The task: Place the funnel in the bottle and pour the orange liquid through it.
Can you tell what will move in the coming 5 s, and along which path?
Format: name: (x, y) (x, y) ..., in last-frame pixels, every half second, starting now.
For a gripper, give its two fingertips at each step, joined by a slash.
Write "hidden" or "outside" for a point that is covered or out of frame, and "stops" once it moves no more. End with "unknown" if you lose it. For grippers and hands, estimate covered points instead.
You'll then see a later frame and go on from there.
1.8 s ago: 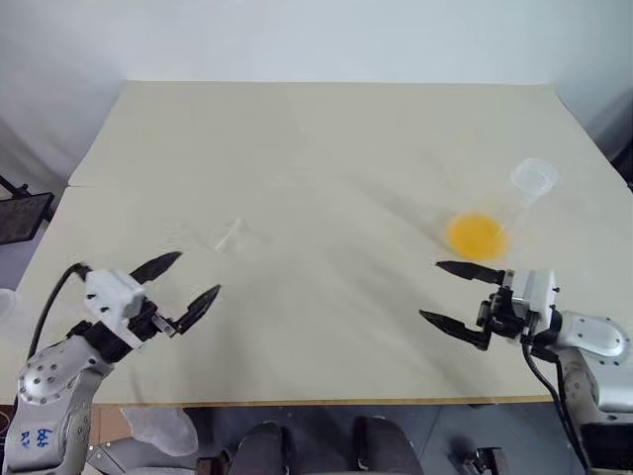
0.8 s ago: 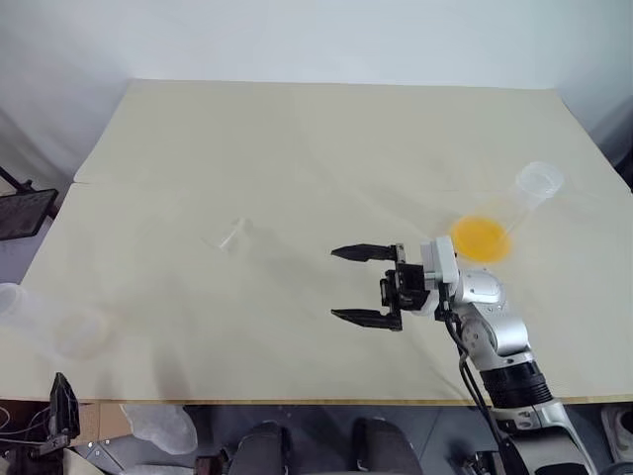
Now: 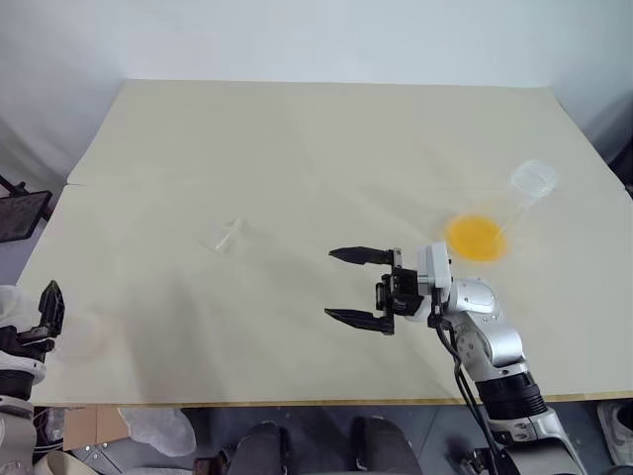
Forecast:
small translucent plastic bottle: (53, 320) (183, 265) (327, 220) (334, 222) (340, 224) stops
clear funnel: (222, 235) (222, 235) (222, 235) (222, 235) (222, 235) (222, 235) (222, 235) (222, 235) (232, 208) (259, 141) (326, 165)
left gripper: (0, 289)/(53, 280) (158, 232)/(196, 239) (331, 188)/(358, 214) (305, 182)/(330, 215) (278, 176)/(302, 216) (168, 237)/(209, 264) (127, 278)/(176, 290) (194, 235)/(232, 246) (221, 209)/(245, 215) (244, 154)/(250, 160) (305, 167)/(306, 172)
right gripper: (328, 252)/(323, 310) (388, 253)/(369, 302) (454, 260)/(418, 302) (442, 254)/(408, 296) (431, 249)/(398, 290) (387, 240)/(365, 288) (357, 239)/(344, 291) (363, 243)/(347, 293) (378, 243)/(357, 291) (406, 248)/(378, 292) (442, 256)/(404, 294)

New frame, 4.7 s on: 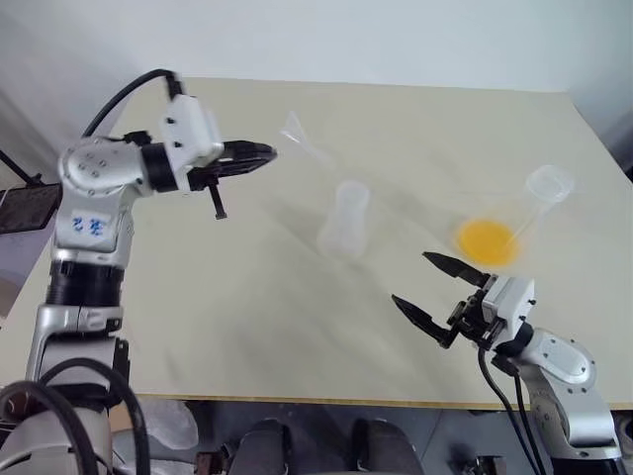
clear funnel: (296, 142) (346, 181) (349, 185) stops
large clear conical flask: (502, 214) (502, 214) (502, 214) (502, 214) (502, 214) (502, 214) (502, 214) (500, 213) (495, 211) (459, 182) (415, 146)
left gripper: (275, 149)/(277, 154) (325, 179)/(325, 184) (348, 153)/(337, 203) (352, 146)/(347, 208) (243, 194)/(265, 237) (252, 210)/(276, 252) (271, 224)/(294, 267) (276, 228)/(300, 271) (274, 226)/(299, 269) (273, 222)/(300, 262) (272, 217)/(302, 254)
right gripper: (421, 252)/(391, 294) (455, 259)/(413, 294) (446, 254)/(404, 290) (444, 250)/(403, 286) (525, 245)/(473, 265) (544, 223)/(493, 234) (559, 200)/(509, 203) (550, 187)/(505, 185) (542, 178)/(500, 173) (477, 148)/(442, 163) (398, 114)/(372, 152)

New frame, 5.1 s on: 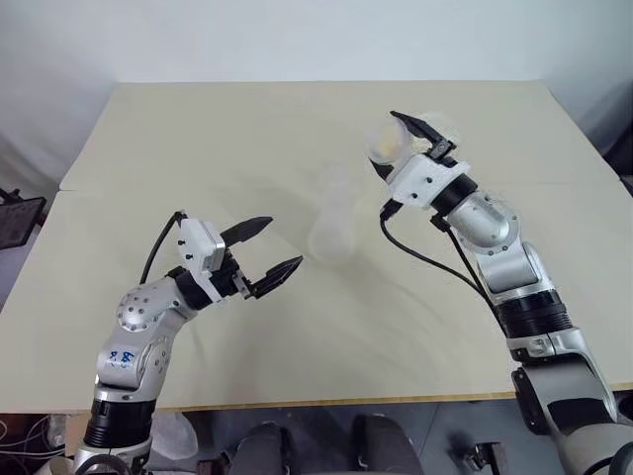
large clear conical flask: (415, 142) (413, 129) (413, 119) (414, 117) (415, 116) (416, 114) (417, 112) (416, 113) (414, 114) (422, 104) (421, 103)
left gripper: (273, 218)/(304, 256) (275, 218)/(306, 255) (280, 219)/(311, 256) (283, 218)/(315, 256) (287, 218)/(318, 255) (289, 216)/(321, 254) (292, 209)/(326, 246) (298, 208)/(331, 245) (299, 208)/(333, 244) stops
right gripper: (390, 112)/(369, 157) (373, 115)/(362, 162) (366, 111)/(360, 159) (363, 116)/(361, 163) (361, 122)/(362, 167) (360, 124)/(362, 168) (360, 124)/(363, 168) (359, 126)/(363, 170) (357, 129)/(362, 172) (364, 121)/(369, 166) (361, 121)/(367, 167)

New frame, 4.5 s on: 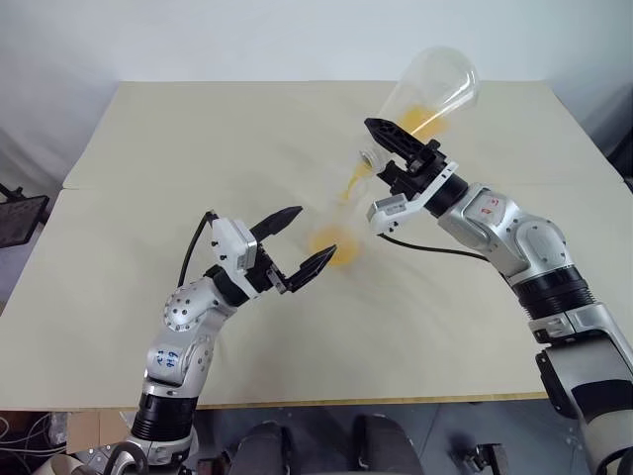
large clear conical flask: (422, 104) (421, 103) (419, 102) (417, 101) (422, 97) (421, 95) (420, 95) (419, 95) (441, 119) (480, 197) (486, 235)
right gripper: (364, 121)/(369, 166) (361, 121)/(367, 167) (358, 121)/(365, 167) (356, 122)/(363, 167) (361, 119)/(367, 165) (359, 119)/(366, 164) (360, 119)/(366, 164) (363, 109)/(365, 159) (444, 82)/(403, 113) (514, 156)/(467, 161) (529, 198)/(481, 198)

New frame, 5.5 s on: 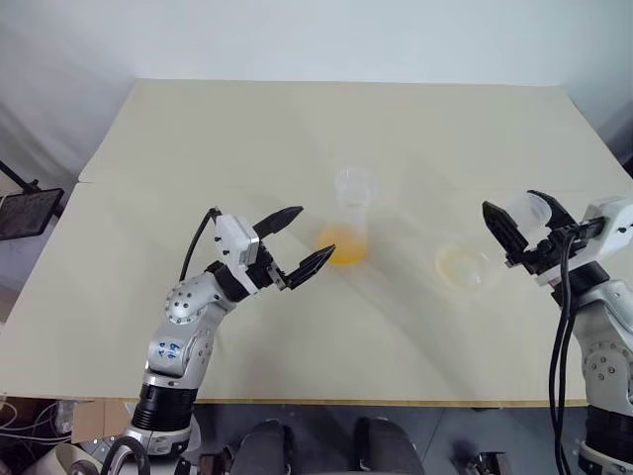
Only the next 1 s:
left gripper: (304, 207)/(336, 244) (303, 207)/(333, 244) (263, 233)/(288, 273)
right gripper: (528, 190)/(484, 201) (575, 138)/(524, 149) (463, 169)/(434, 220)

